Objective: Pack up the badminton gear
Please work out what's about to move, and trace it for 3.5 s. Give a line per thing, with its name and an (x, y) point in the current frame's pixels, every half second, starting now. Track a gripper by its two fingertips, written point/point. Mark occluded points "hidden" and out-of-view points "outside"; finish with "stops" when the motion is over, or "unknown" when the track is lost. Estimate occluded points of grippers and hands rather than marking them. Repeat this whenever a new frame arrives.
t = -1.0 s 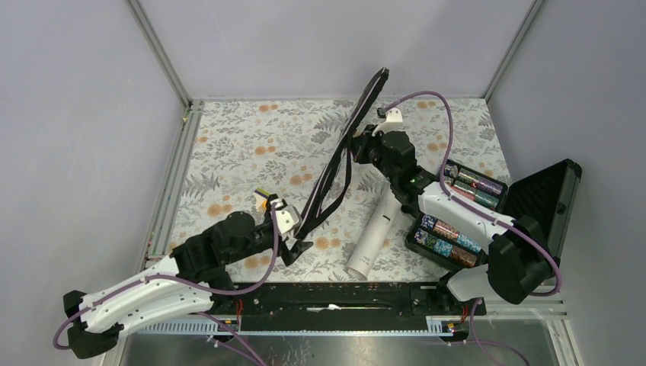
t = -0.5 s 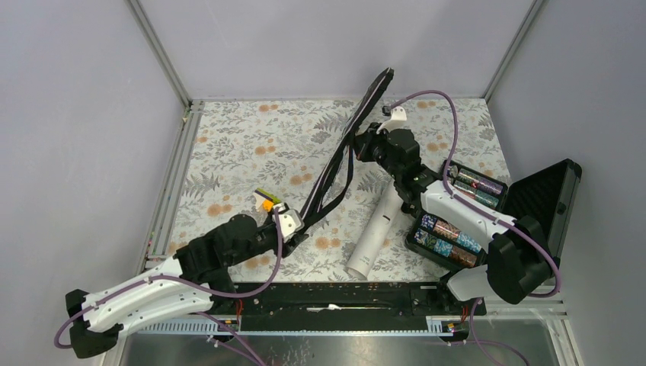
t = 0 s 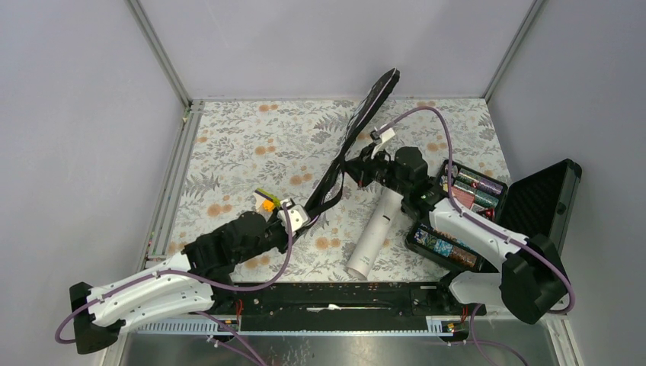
black badminton racket bag: (350, 148) (353, 145) (358, 139) (366, 138) (366, 144) (363, 157) stops
robot's left gripper: (303, 220)/(307, 227) (306, 214)/(310, 220) (308, 213)/(311, 218) (305, 212)/(308, 217) (302, 216)/(306, 221) (285, 215)/(306, 230) (268, 185)/(297, 201) (235, 184)/(262, 196)
robot's right gripper: (340, 165)/(340, 165) (319, 202)/(319, 202) (312, 220)/(312, 220) (312, 222)/(316, 214) (346, 221)/(369, 201) (365, 220)/(391, 206) (375, 205)/(404, 200) (388, 199)/(417, 196)

